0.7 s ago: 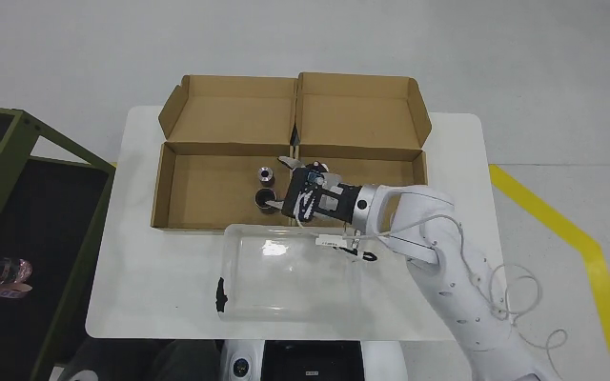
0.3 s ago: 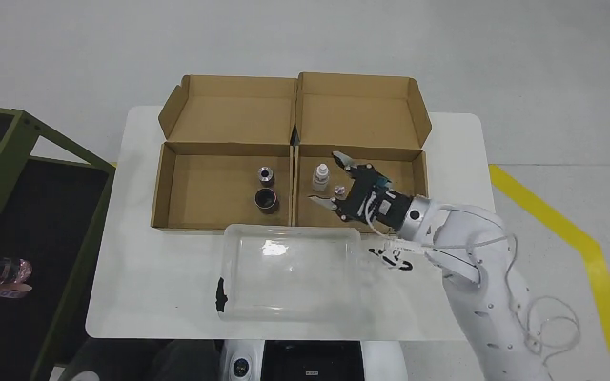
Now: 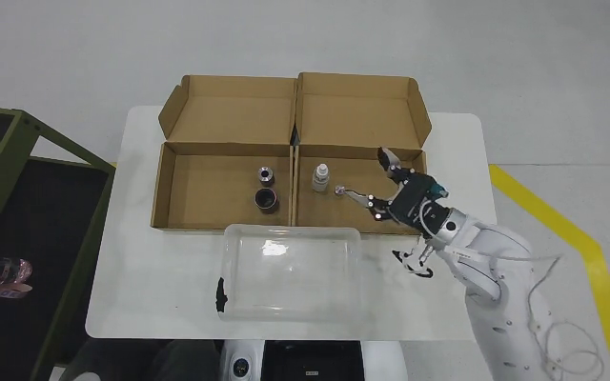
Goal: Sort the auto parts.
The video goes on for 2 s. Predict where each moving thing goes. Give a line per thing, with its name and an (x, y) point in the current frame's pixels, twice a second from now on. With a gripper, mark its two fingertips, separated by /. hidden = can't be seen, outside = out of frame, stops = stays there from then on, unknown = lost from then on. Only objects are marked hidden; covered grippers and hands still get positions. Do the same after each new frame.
robot's right gripper: (344, 195)/(379, 150) (385, 209)/(434, 169) (407, 222)/(467, 187) (411, 227)/(471, 193) (411, 227)/(470, 193)

